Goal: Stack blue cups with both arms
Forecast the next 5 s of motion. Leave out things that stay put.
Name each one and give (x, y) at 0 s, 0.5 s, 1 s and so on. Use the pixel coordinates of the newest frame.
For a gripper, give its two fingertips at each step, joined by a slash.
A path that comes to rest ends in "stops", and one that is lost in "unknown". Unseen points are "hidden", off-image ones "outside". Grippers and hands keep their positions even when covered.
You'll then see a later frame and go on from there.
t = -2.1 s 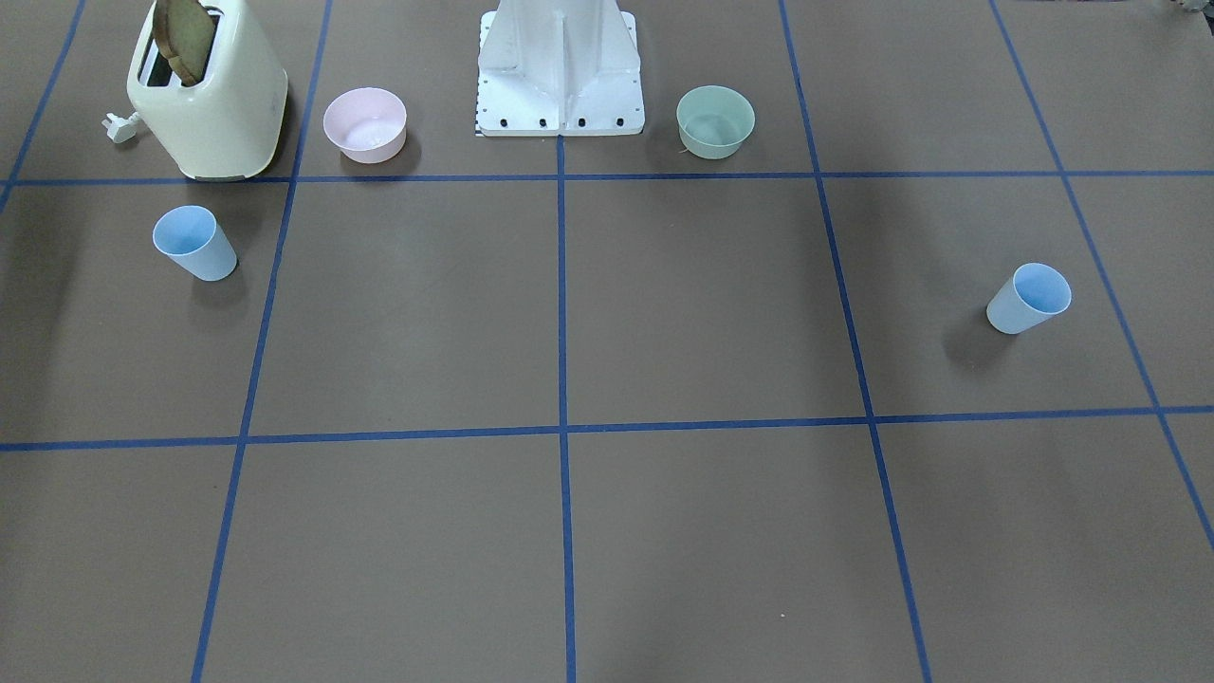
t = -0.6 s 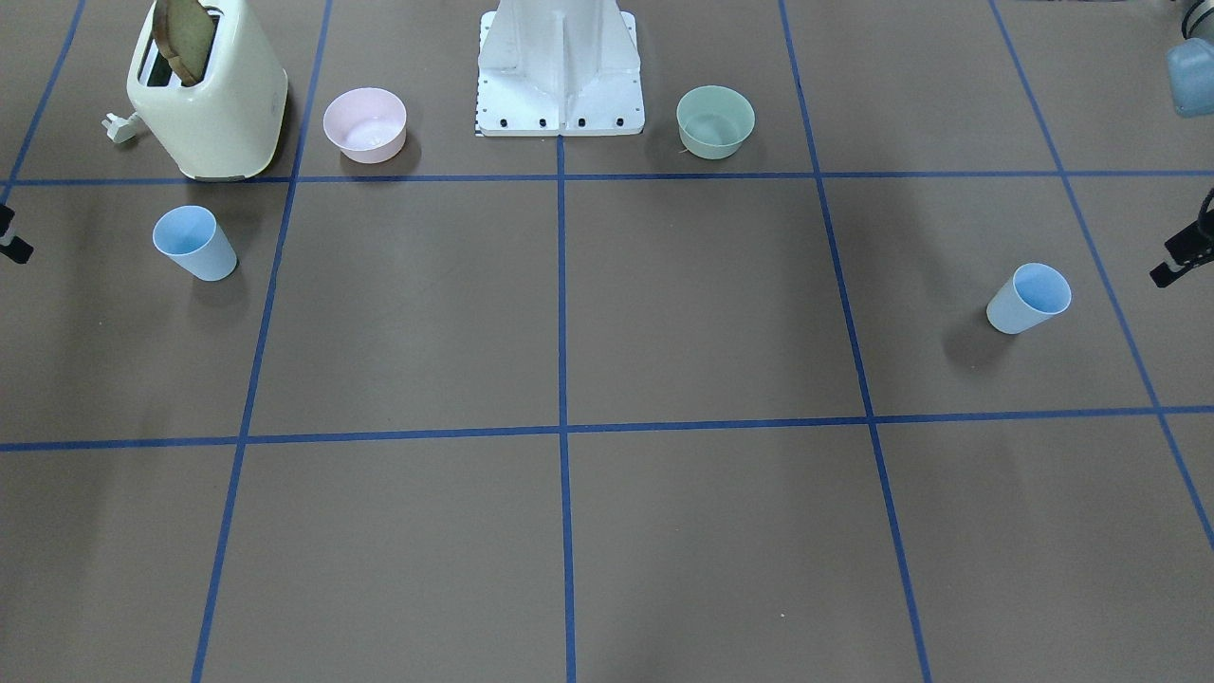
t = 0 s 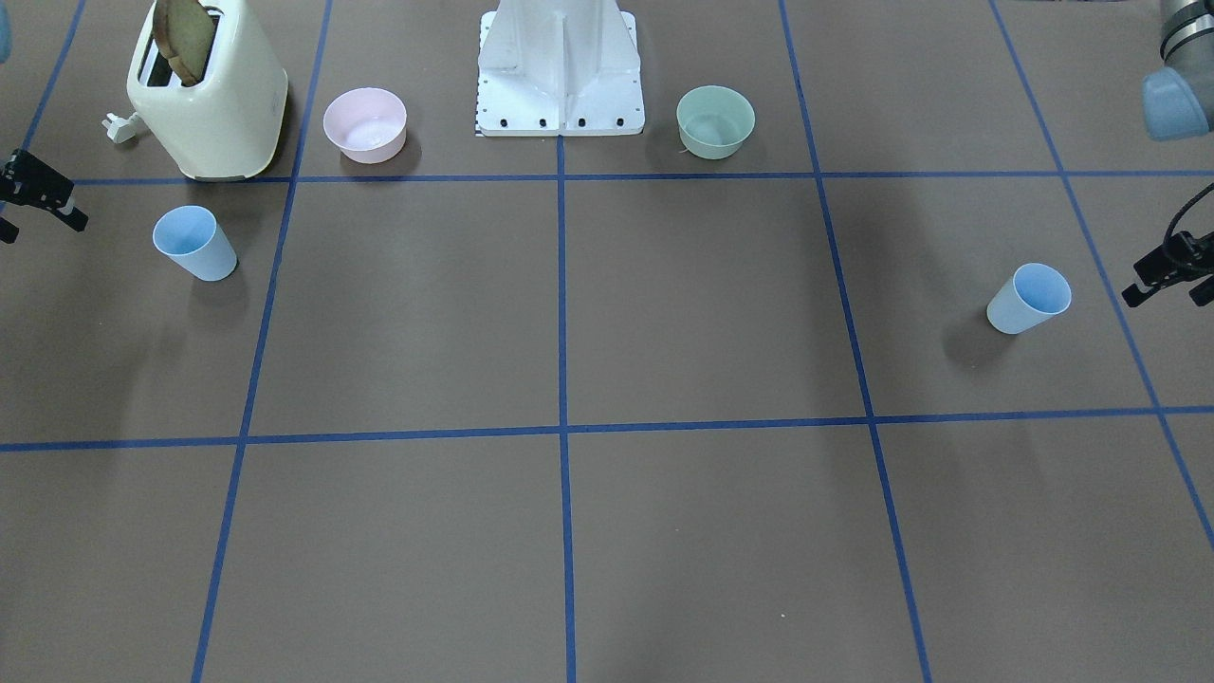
light blue cup: (1028, 300) (1028, 300) (1028, 300) (1028, 300) (1028, 300) (1028, 300) (1028, 300) (1028, 300) (1010, 299) (980, 297) (946, 296)
robot's left gripper: (1193, 302)/(1130, 302) (1181, 307)/(1120, 306) (1166, 310)/(1105, 307) (1149, 317)/(1088, 312) (1123, 309)/(1065, 303) (1107, 299)/(1051, 293) (1094, 298)/(1038, 292) (1078, 301)/(1039, 297) (1043, 300)/(1042, 300) (1007, 292)/(1006, 292) (979, 299)/(978, 299)
robot's right gripper: (82, 227)/(18, 238) (116, 217)/(53, 226) (151, 236)/(87, 243) (155, 244)/(91, 251) (156, 243)/(92, 251) (156, 243)/(92, 250) (156, 243)/(92, 250) (157, 242)/(93, 250) (159, 242)/(96, 249) (164, 241)/(101, 248) (182, 235)/(119, 243)

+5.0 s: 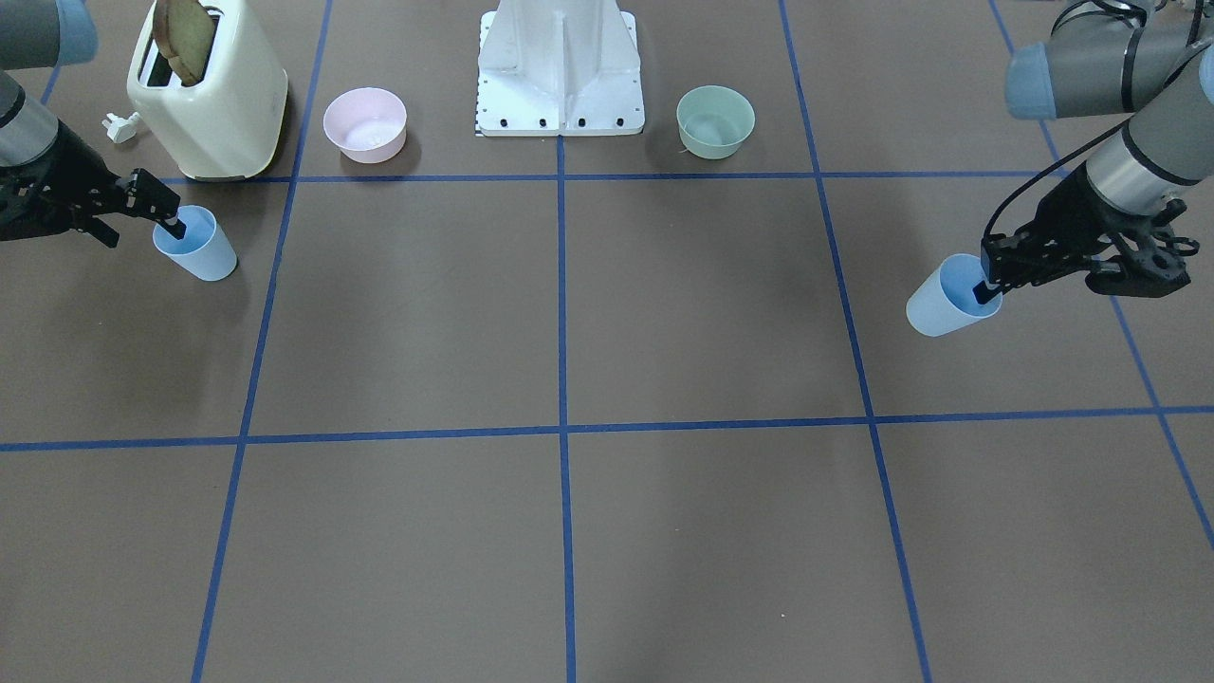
light blue cup: (195, 243) (195, 243) (195, 243) (196, 243) (199, 244) (210, 252) (224, 263) (236, 272) (239, 274) (243, 277) (280, 276)
light blue cup: (952, 296) (868, 299) (784, 294) (719, 285) (678, 279) (638, 283) (599, 291) (567, 297) (564, 294) stops
robot's left gripper: (981, 299)/(980, 299) (914, 304)/(912, 304) (795, 294)/(793, 294) (757, 286)/(755, 287) (711, 278)/(709, 278) (646, 274)/(644, 274) (602, 283)/(600, 283) (595, 290)/(593, 291) (592, 288)/(590, 288) (589, 283)/(587, 284) (598, 281)/(576, 283)
robot's right gripper: (181, 236)/(118, 243) (189, 233)/(127, 241) (190, 234)/(130, 242) (189, 236)/(139, 243) (172, 244)/(165, 245) (177, 242)/(176, 243) (188, 260)/(186, 261) (205, 274)/(203, 274) stops

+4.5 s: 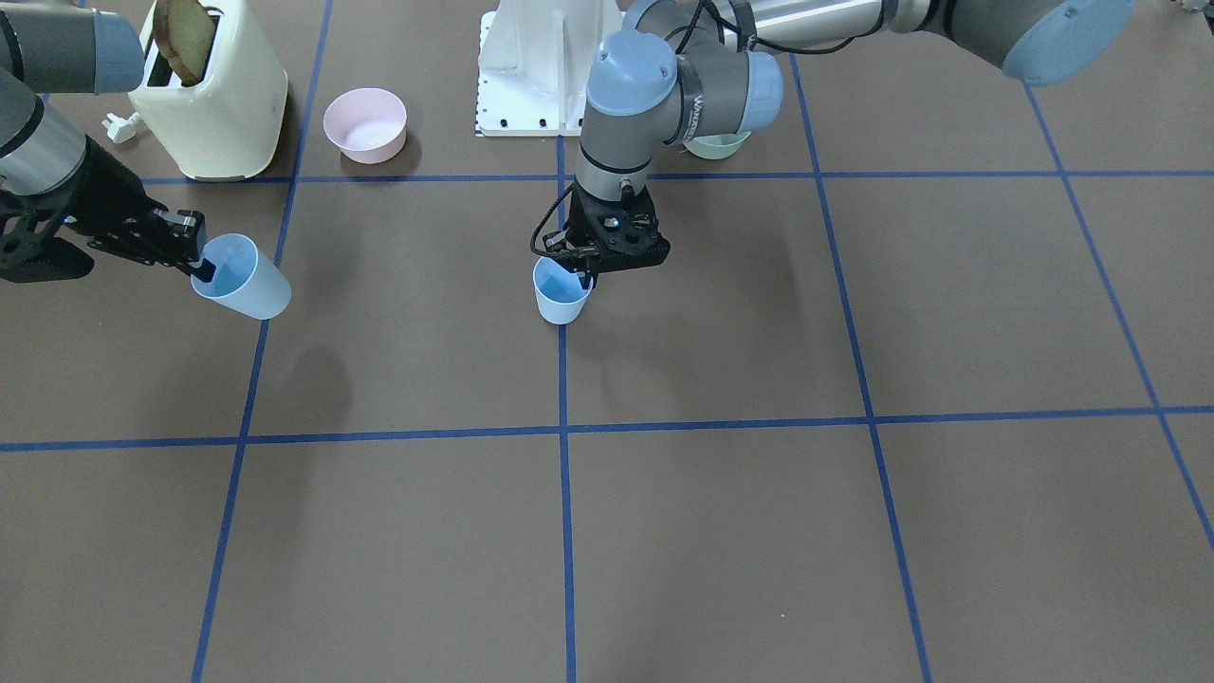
light blue cup: (243, 277) (284, 276) (324, 276) (365, 275) (473, 255) (534, 250) (552, 251) (556, 252) stops
robot's left gripper: (589, 283)/(587, 284) (599, 280)/(575, 283) (618, 264)/(564, 267) (732, 270)/(664, 266) (923, 295)/(851, 281) (1050, 292)/(976, 273) (1115, 287)/(1042, 267) (1190, 280)/(1121, 257) (1204, 270)/(1137, 246) stops
robot's right gripper: (210, 277)/(208, 277) (206, 278)/(204, 278) (222, 280)/(220, 280) (320, 276)/(318, 276) (447, 251)/(445, 251) (510, 243)/(508, 243) (524, 247)/(522, 247) (527, 247)/(525, 247) stops

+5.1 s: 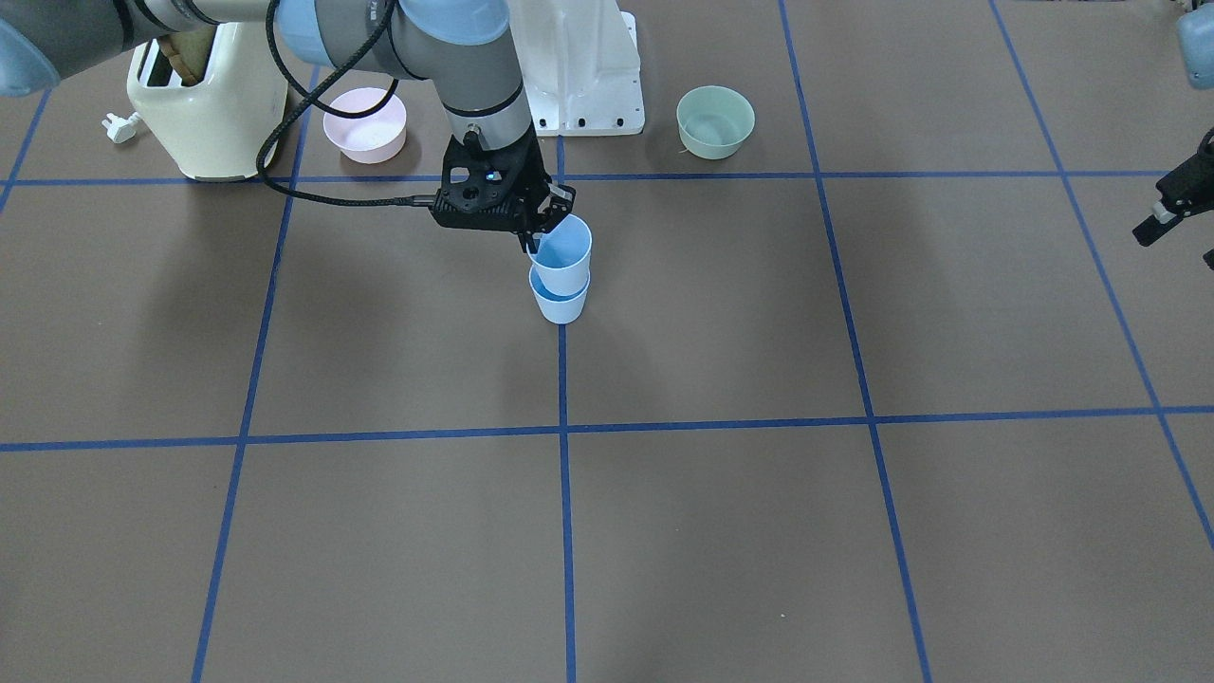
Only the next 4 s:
light blue cup: (561, 256) (560, 266) (559, 275) stops
robot's left gripper: (1207, 266)/(1141, 242) (1207, 266)/(1141, 242) (1207, 266)/(1140, 242) (1206, 266)/(1140, 241) outside/(1162, 239) outside/(1199, 241) outside outside outside
robot's right gripper: (532, 251)/(530, 251) (530, 252)/(528, 252) (530, 254)/(526, 253) (551, 259)/(495, 255) (395, 337)/(310, 338) (56, 368)/outside outside outside outside

